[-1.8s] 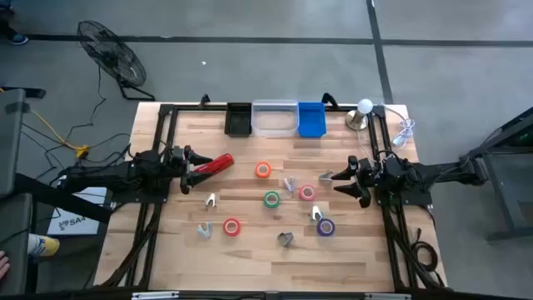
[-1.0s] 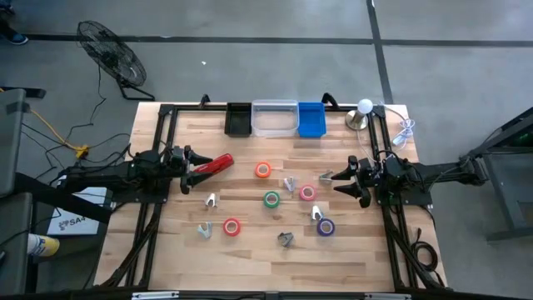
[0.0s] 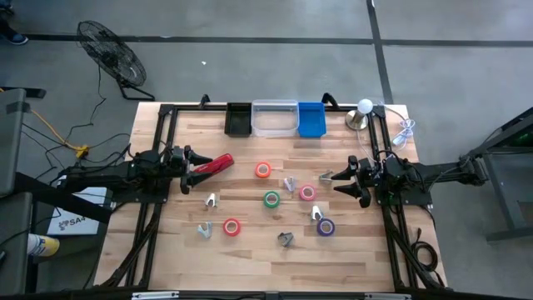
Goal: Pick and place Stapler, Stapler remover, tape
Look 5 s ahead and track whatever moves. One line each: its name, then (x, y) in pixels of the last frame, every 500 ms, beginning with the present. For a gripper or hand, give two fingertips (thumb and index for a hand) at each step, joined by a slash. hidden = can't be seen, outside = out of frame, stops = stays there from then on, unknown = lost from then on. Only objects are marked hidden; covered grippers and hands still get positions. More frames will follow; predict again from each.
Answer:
robot's right gripper: (333, 188)/(331, 179) (333, 188)/(331, 179) (333, 188)/(331, 179) (333, 188)/(331, 179) (333, 187)/(331, 179) (336, 171)/(339, 163) (333, 177)/(333, 166) (330, 175)/(329, 162) (330, 182)/(326, 165) stops

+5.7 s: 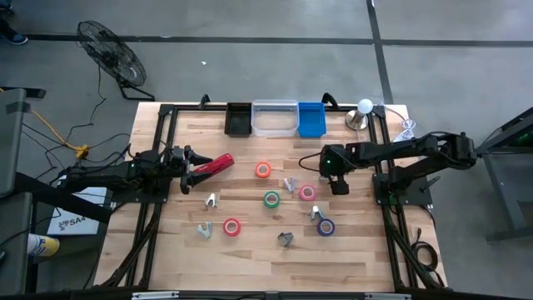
grey and white staple remover: (326, 177) (326, 177) (326, 176) hidden hidden (316, 118) (311, 115) hidden hidden hidden hidden
robot's right gripper: (328, 184)/(326, 168) (329, 183)/(328, 171) (328, 179)/(327, 174) (326, 167)/(326, 162) (323, 136)/(326, 131) (317, 127)/(321, 124) (310, 125)/(315, 123) (313, 129)/(318, 127) (312, 130)/(317, 127) (309, 132)/(318, 127) (308, 128)/(318, 122)

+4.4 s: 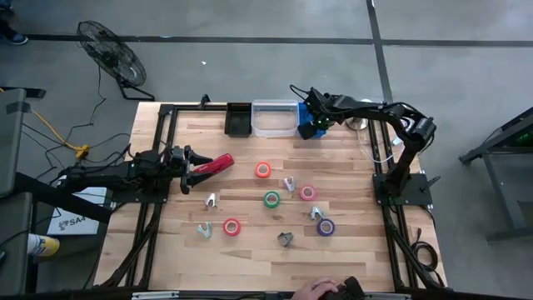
robot's right gripper: (309, 132)/(318, 127) (308, 127)/(318, 123) (305, 140)/(314, 134) (301, 158)/(310, 152) (294, 170)/(308, 162) (288, 178)/(302, 170) (283, 186)/(296, 178) (282, 187)/(296, 180) (284, 186)/(294, 180) (286, 187)/(290, 184) (288, 181)/(292, 178)

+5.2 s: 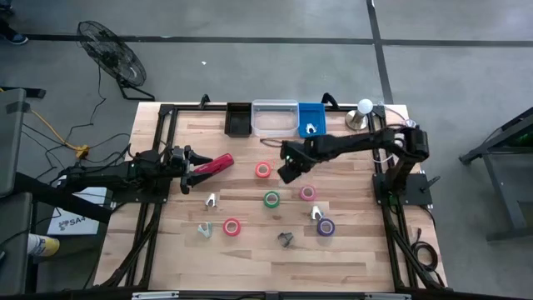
hand on the right: outside outside (325, 298)/(338, 297) (331, 295)/(341, 278) (334, 292)/(345, 275) (332, 296)/(344, 282) outside outside outside outside outside
robot's right gripper: (293, 170)/(297, 168) (310, 134)/(314, 132) (312, 122)/(315, 119) (312, 114)/(316, 113) (312, 116)/(318, 114) (310, 118)/(319, 114) (312, 126)/(321, 121) (311, 141)/(319, 134) (310, 162)/(318, 155) (310, 178)/(317, 169) (311, 194)/(315, 183)

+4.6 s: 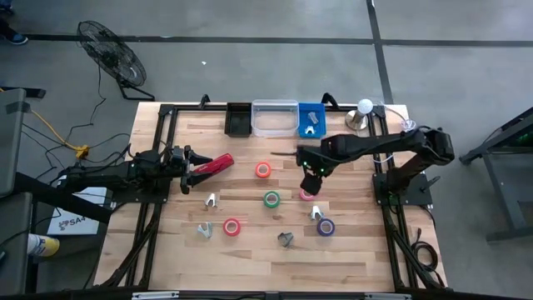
robot's right gripper: (311, 182)/(317, 172) (308, 197)/(312, 185) (305, 195)/(307, 183) (304, 203)/(306, 188) (305, 206)/(307, 192) (303, 204)/(305, 190) (301, 205)/(305, 191) (304, 206)/(308, 194) (304, 205)/(307, 192) (304, 209)/(307, 198) (304, 205)/(305, 204)

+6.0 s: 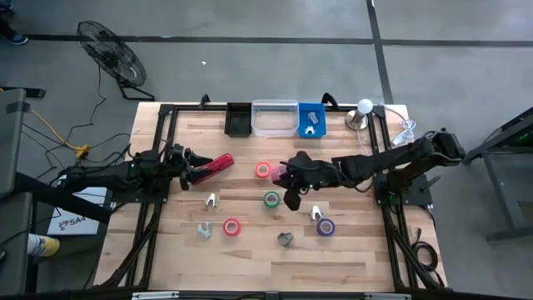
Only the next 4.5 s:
pink tape roll: (279, 173) (266, 170) (261, 161) (261, 159) stops
robot's left gripper: (213, 160)/(213, 170) (211, 156)/(208, 165) (218, 144)/(215, 156) (247, 137)/(249, 153) (253, 138)/(254, 155) (253, 137)/(254, 154) (257, 138)/(257, 155) (261, 139)/(261, 156) (261, 147)/(261, 153) (261, 152)/(261, 153)
robot's right gripper: (273, 181)/(274, 180) (262, 178)/(263, 177) (260, 170)/(260, 169) (260, 169)/(260, 167) (260, 167)/(260, 165) (258, 166)/(258, 165) (258, 166)/(258, 164) (258, 166)/(258, 164) (258, 166)/(258, 165) (258, 165)/(257, 160)

